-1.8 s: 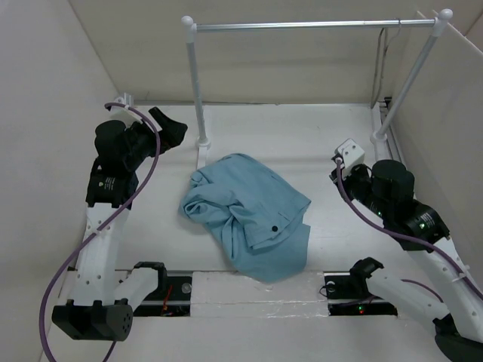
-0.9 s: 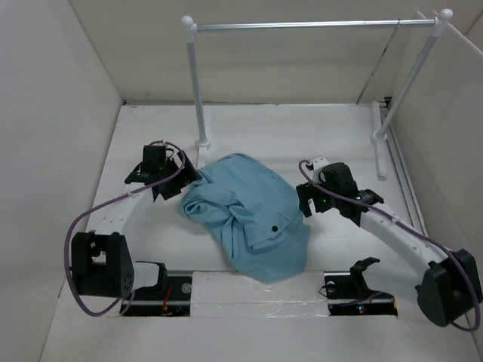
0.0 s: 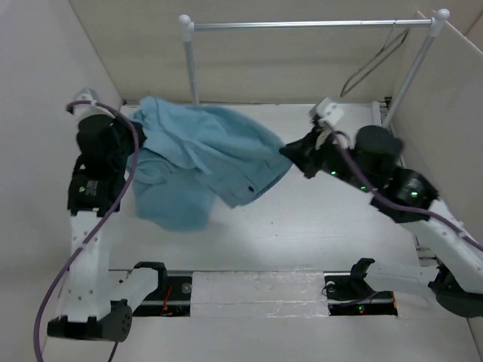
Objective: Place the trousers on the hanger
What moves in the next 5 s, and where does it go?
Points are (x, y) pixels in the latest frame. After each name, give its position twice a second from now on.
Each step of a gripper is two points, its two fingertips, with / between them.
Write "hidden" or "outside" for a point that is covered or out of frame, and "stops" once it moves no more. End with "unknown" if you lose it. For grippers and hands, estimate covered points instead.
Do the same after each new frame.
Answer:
light blue trousers: (199, 159) (223, 177) (244, 194) (261, 213) (261, 209) (252, 205) (243, 205) (246, 205) (251, 204) stops
robot's left gripper: (138, 126)/(141, 124) (118, 122)/(121, 120) (170, 170)/(196, 162) (184, 200)/(200, 192) (200, 191)/(202, 190) (155, 141)/(157, 140) (151, 145)/(169, 139) (120, 164)/(139, 148) (129, 189)/(141, 171) (129, 193)/(138, 178) (142, 173)/(151, 165)
robot's right gripper: (282, 146)/(282, 146) (324, 122)/(324, 122) (356, 154)/(381, 154) (295, 192)/(296, 191) (292, 207)/(303, 199) (308, 211)/(322, 206) (324, 200)/(343, 196) (336, 177)/(355, 178) (356, 167)/(356, 167) (372, 170)/(372, 170) (358, 177)/(358, 177)

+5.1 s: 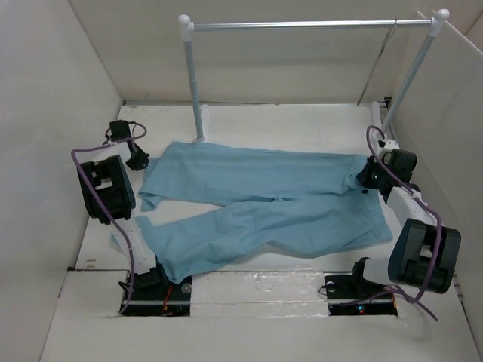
light blue trousers: (254, 205) (246, 201) (243, 201) (243, 201) (243, 201) (243, 201) (243, 201) (243, 201) (242, 199) (244, 196) (245, 192)
robot's left gripper: (145, 167)/(147, 165) (119, 130)/(122, 127) (123, 190)/(132, 179) (108, 234)/(113, 219) (119, 245)/(122, 234) (124, 237)/(124, 235) (117, 196)/(118, 194) (163, 216)/(164, 214) (183, 226)/(184, 224) (189, 221)/(191, 220) (194, 173)/(196, 172)
robot's right gripper: (357, 176)/(357, 176) (361, 173)/(361, 173) (327, 164)/(327, 164) (301, 188)/(309, 181) (307, 184)/(318, 177) (313, 185)/(328, 177) (306, 199)/(322, 190) (333, 204)/(333, 204) (330, 180)/(334, 180) (291, 209)/(291, 209) (296, 188)/(301, 187)

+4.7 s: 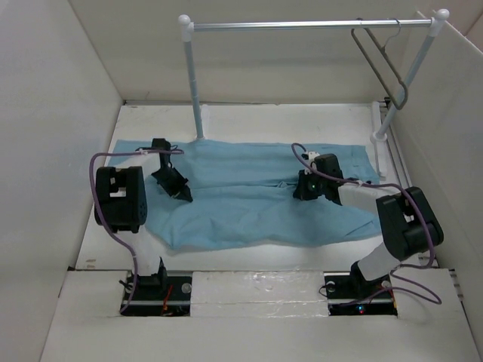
robot's left gripper: (191, 201)/(192, 199) (153, 168)/(162, 160) (138, 220)/(143, 211) (143, 210)/(144, 208) (132, 192)/(137, 187) (117, 203)/(129, 191) (114, 214)/(121, 199) (117, 198)/(118, 196) (95, 206)/(97, 204) (139, 157)/(148, 153) (118, 161)/(119, 160)
robot's right gripper: (295, 194)/(295, 194) (289, 186)/(298, 184) (289, 188)/(298, 183) (288, 194)/(297, 188) (292, 204)/(302, 198) (311, 196)/(313, 195) (300, 206)/(313, 196) (294, 214)/(305, 203) (291, 205)/(302, 196) (282, 193)/(294, 183) (286, 193)/(286, 193)

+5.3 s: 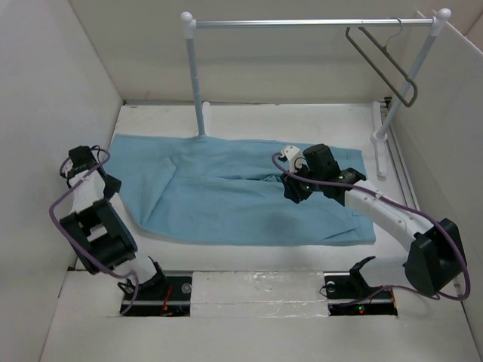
light blue trousers: (243, 191) (243, 191) (243, 191) (245, 191) (246, 191) (247, 191) (268, 194) (267, 193) (257, 183) (255, 173) (254, 173)
grey wire hanger: (383, 64) (383, 64) (383, 64) (382, 64) (382, 64) (382, 64) (382, 64) (382, 64) (379, 58) (372, 60) (374, 60)
robot's left gripper: (111, 202)/(117, 192) (119, 197)/(124, 190) (119, 196)/(120, 194) (97, 182)/(99, 180) (127, 173)/(129, 171) (117, 168)/(119, 166) (110, 164)/(112, 162) (121, 172)/(123, 170) (121, 147)/(122, 146) (117, 142)/(131, 134) (174, 165)/(183, 160)
robot's right gripper: (284, 196)/(290, 190) (286, 196)/(291, 190) (294, 193)/(303, 186) (326, 220)/(338, 219) (370, 225)/(385, 234) (363, 233)/(367, 236) (420, 226)/(420, 226) (403, 184)/(403, 184) (391, 151)/(391, 151) (367, 136)/(381, 144) (367, 151)/(387, 159)

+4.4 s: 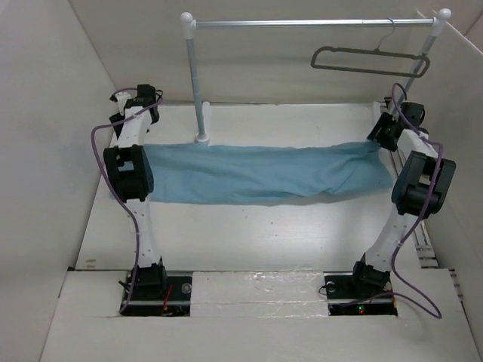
light blue trousers: (255, 173) (254, 173) (254, 173) (253, 180) (251, 185) (246, 186) (273, 182) (283, 187) (271, 196) (241, 199) (224, 199)
robot's left gripper: (119, 145)/(130, 139) (165, 158)/(176, 152) (183, 183)/(192, 177) (164, 189)/(171, 180) (173, 190)/(180, 184) (226, 173)/(228, 172) (231, 192)/(233, 191) (283, 216)/(285, 216) (275, 202)/(284, 202) (151, 109)/(161, 102) (151, 130)/(163, 122)
robot's right gripper: (368, 138)/(380, 145) (365, 146)/(384, 154) (360, 179)/(379, 187) (368, 193)/(368, 193) (381, 201)/(401, 215) (367, 192)/(367, 192) (392, 150)/(393, 151) (391, 162)/(392, 162) (347, 144)/(348, 144) (230, 134)/(231, 134) (203, 204)/(207, 200)

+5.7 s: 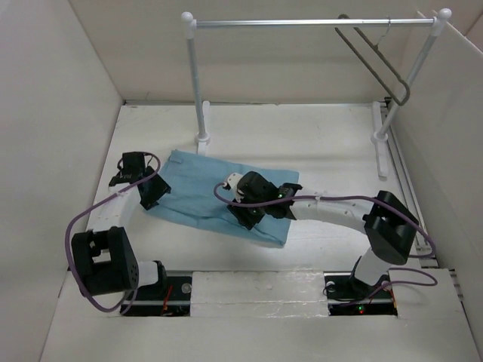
grey wire hanger: (374, 60) (376, 61) (374, 59) (376, 61) (372, 59) (373, 58) (369, 57) (365, 57) (369, 54) (370, 59) (364, 81)
robot's left gripper: (158, 202)/(169, 192) (162, 198)/(163, 196) (150, 189)/(155, 183) (197, 173)/(198, 172) (201, 154)/(202, 154) (261, 135)/(263, 135) (261, 163)/(266, 164) (262, 166)/(264, 166) (261, 164)/(265, 164) (270, 128)/(277, 129) (308, 121)/(318, 122)
robot's right gripper: (241, 223)/(248, 213) (247, 221)/(247, 221) (253, 244)/(261, 229) (282, 191)/(282, 191) (274, 150)/(275, 149) (387, 53)/(417, 43) (400, 71)/(427, 66) (394, 86)/(402, 83) (392, 80)/(392, 80) (391, 87)/(391, 87) (368, 119)/(368, 119)

